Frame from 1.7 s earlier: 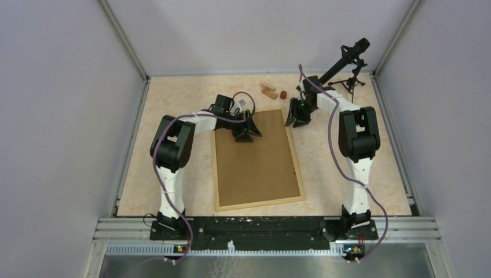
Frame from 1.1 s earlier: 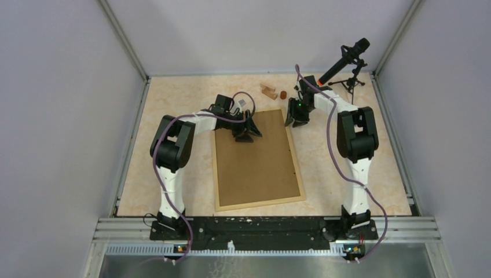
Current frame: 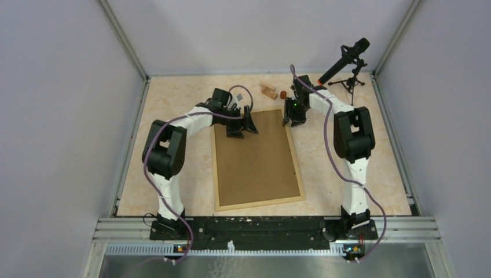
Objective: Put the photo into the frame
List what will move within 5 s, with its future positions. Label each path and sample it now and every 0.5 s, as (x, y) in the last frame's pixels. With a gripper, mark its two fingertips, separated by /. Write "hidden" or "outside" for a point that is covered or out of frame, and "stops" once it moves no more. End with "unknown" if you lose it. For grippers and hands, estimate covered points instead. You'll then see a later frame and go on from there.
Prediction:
robot's left gripper: (244, 136)/(257, 132) (209, 144)/(220, 142) (213, 152)/(217, 151) stops

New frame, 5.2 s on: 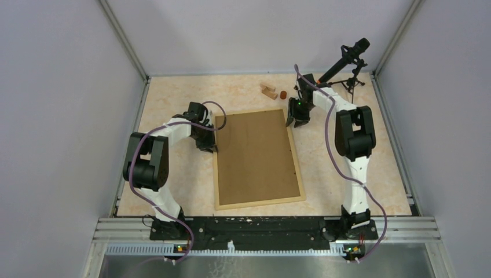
wooden picture frame: (255, 157) (255, 157) (255, 157) (255, 157) (253, 158) (243, 160) (241, 145) (241, 144) (243, 147) (250, 146) (251, 146)
robot's left gripper: (214, 152)/(217, 151) (214, 151)/(217, 151) (214, 151)/(217, 151) (214, 152)/(216, 151) (214, 152)/(216, 151) (209, 139)/(211, 139) (220, 108)/(235, 109) (188, 159)/(209, 153) (195, 169)/(214, 162) (197, 150)/(212, 147) (199, 149)/(202, 148)
robot's right gripper: (288, 126)/(295, 127) (289, 126)/(296, 126) (287, 126)/(294, 127) (278, 124)/(287, 126) (284, 131)/(292, 132) (278, 163)/(281, 163) (247, 165)/(261, 164) (281, 128)/(298, 129) (293, 148)/(300, 149) (295, 159)/(307, 161) (299, 153)/(306, 153)

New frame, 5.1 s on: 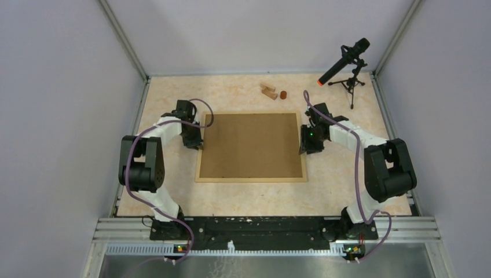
robot's left gripper: (200, 149)/(201, 148) (200, 148)/(201, 148) (200, 148)/(201, 148) (200, 148)/(202, 148) (201, 149)/(202, 148) (200, 149)/(202, 148) (200, 149)/(202, 149) (201, 149)/(202, 149) (201, 149)/(202, 149) (196, 149)/(206, 148) (213, 169)/(231, 161)
robot's right gripper: (301, 152)/(307, 152) (303, 156)/(307, 156) (302, 159)/(307, 159) (300, 160)/(307, 160) (297, 159)/(311, 155) (302, 128)/(310, 129) (299, 129)/(305, 130) (297, 126)/(304, 126) (294, 126)/(305, 121) (283, 126)/(297, 119) (299, 133)/(308, 133)

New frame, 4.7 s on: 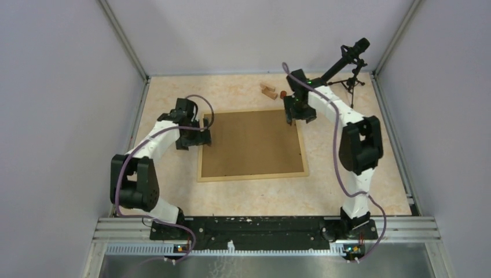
wooden picture frame: (252, 144) (252, 144) (252, 144) (244, 134) (242, 131) (248, 136) (255, 142) stops
wooden block: (269, 94) (269, 94) (269, 94) (269, 94) (269, 94) (279, 95) (289, 97) stops
small red cylinder: (283, 95) (283, 95) (283, 95) (283, 95) (283, 95) (289, 95) (295, 94) stops
robot's left gripper: (190, 149)/(210, 145) (226, 184)/(243, 172) (228, 194)/(237, 181) (205, 174)/(216, 158) (215, 171)/(226, 157) (219, 163)/(229, 152) (215, 156)/(224, 152) (216, 155)/(219, 154) stops
robot's right gripper: (292, 124)/(306, 122) (297, 139)/(303, 139) (302, 144)/(302, 144) (276, 178)/(286, 176) (278, 113)/(295, 114) (291, 140)/(298, 140) (294, 153)/(304, 154) (301, 161)/(305, 161) (298, 164)/(302, 164) (297, 165)/(301, 165) (295, 167)/(303, 165)

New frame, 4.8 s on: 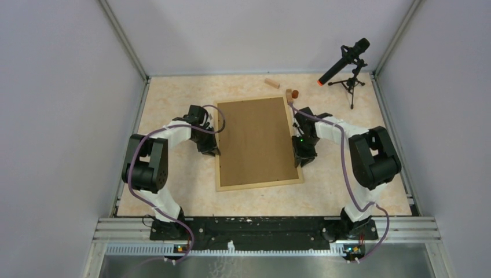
wooden picture frame: (255, 142) (255, 142) (254, 141) (254, 141) (254, 141) (253, 141) (252, 141) (248, 143) (230, 157) (226, 160) (226, 160)
robot's left gripper: (216, 155)/(218, 154) (215, 154)/(217, 153) (214, 154)/(217, 153) (214, 154)/(217, 153) (214, 154)/(217, 153) (215, 154)/(217, 153) (215, 154)/(217, 153) (210, 154)/(213, 153) (192, 140)/(212, 138) (198, 143)/(217, 138) (207, 148)/(225, 144)
robot's right gripper: (296, 166)/(301, 166) (283, 165)/(298, 161) (293, 128)/(297, 129) (290, 134)/(294, 135) (290, 135)/(293, 135) (290, 135)/(293, 136) (287, 137)/(291, 137) (278, 139)/(285, 139) (251, 164)/(264, 163) (269, 127)/(277, 123) (276, 131)/(279, 130)

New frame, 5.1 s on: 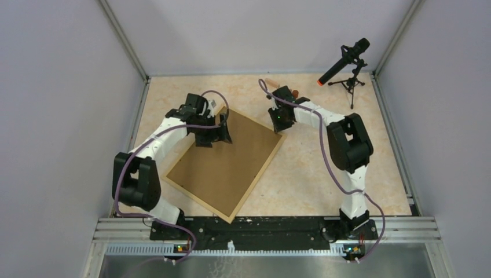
wooden picture frame: (226, 160) (231, 160) (232, 160) (233, 158) (234, 156) (234, 156) (234, 156) (240, 152) (248, 150) stops
robot's left gripper: (213, 146)/(231, 142) (211, 147)/(230, 141) (188, 192)/(205, 177) (198, 193)/(200, 192) (199, 176)/(199, 176) (195, 158)/(213, 152) (193, 193)/(209, 181) (203, 182)/(210, 178) (197, 163)/(203, 161) (199, 159)/(203, 158) (200, 159)/(202, 158)
robot's right gripper: (278, 131)/(281, 130) (300, 147)/(301, 148) (293, 131)/(298, 131) (294, 133)/(300, 133) (294, 134)/(308, 134) (286, 128)/(301, 126) (284, 134)/(290, 133) (296, 138)/(300, 138) (297, 159)/(307, 159) (304, 155)/(308, 155) (305, 156)/(309, 156)

